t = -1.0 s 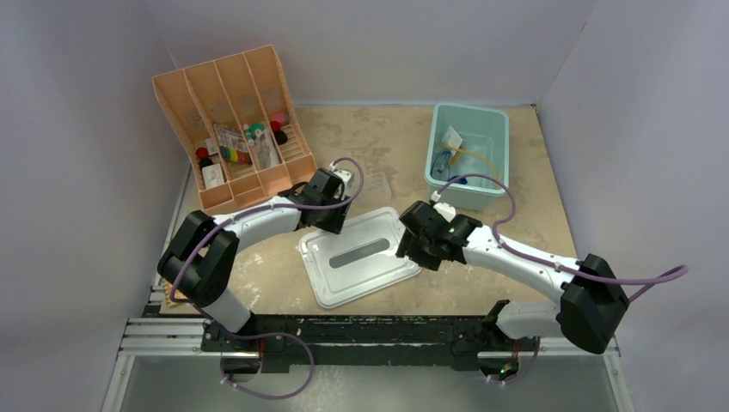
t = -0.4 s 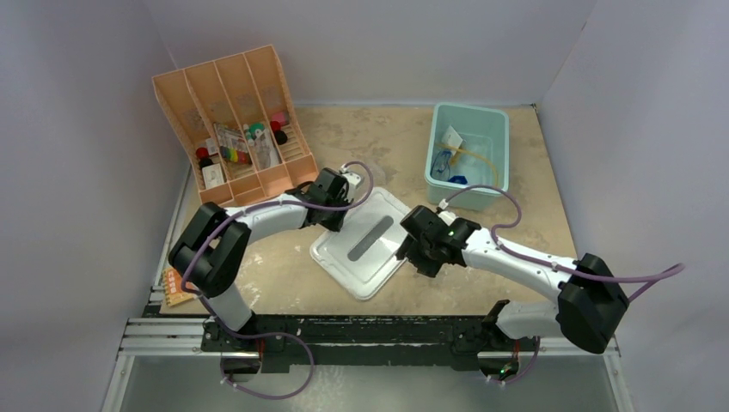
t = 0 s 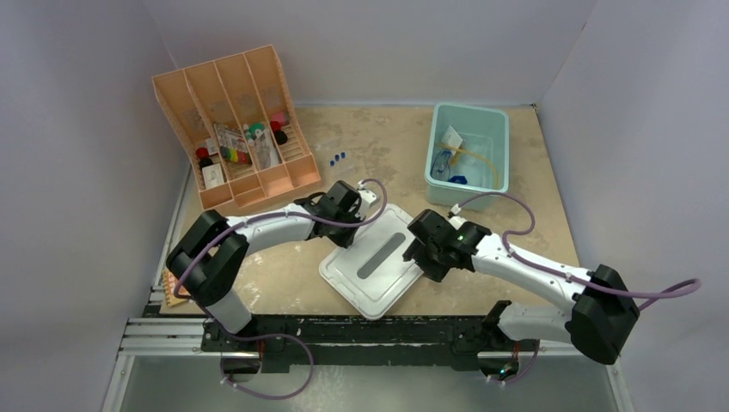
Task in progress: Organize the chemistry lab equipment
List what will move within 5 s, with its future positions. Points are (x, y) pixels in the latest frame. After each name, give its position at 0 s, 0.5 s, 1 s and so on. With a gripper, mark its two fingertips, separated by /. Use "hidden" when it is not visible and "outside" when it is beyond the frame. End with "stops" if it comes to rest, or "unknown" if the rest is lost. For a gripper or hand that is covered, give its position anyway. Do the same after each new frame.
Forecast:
white lid with grey handle: (379, 258) (382, 242) (401, 193) (438, 163) (463, 145) (469, 144) (472, 142) (469, 145) (459, 146) (448, 146) (437, 147)
teal plastic bin: (467, 155) (467, 155) (467, 155) (467, 155) (467, 155) (467, 155) (467, 155) (467, 155) (459, 155) (448, 156) (437, 157)
robot's left gripper: (349, 240)/(351, 242) (349, 227)/(351, 229) (364, 177)/(366, 178) (402, 153)/(404, 153) (428, 147)/(430, 147) (431, 144)/(440, 143) (427, 148)/(436, 147) (423, 156)/(433, 155) (422, 157)/(430, 156) (395, 161)/(406, 160) (351, 141)/(373, 142)
robot's right gripper: (407, 259)/(424, 272) (408, 243)/(428, 257) (431, 172)/(455, 185) (476, 140)/(498, 152) (500, 151)/(510, 156) (507, 156)/(513, 158) (505, 150)/(509, 150) (499, 152)/(512, 153) (494, 152)/(503, 154) (470, 149)/(476, 150) (487, 136)/(514, 145)

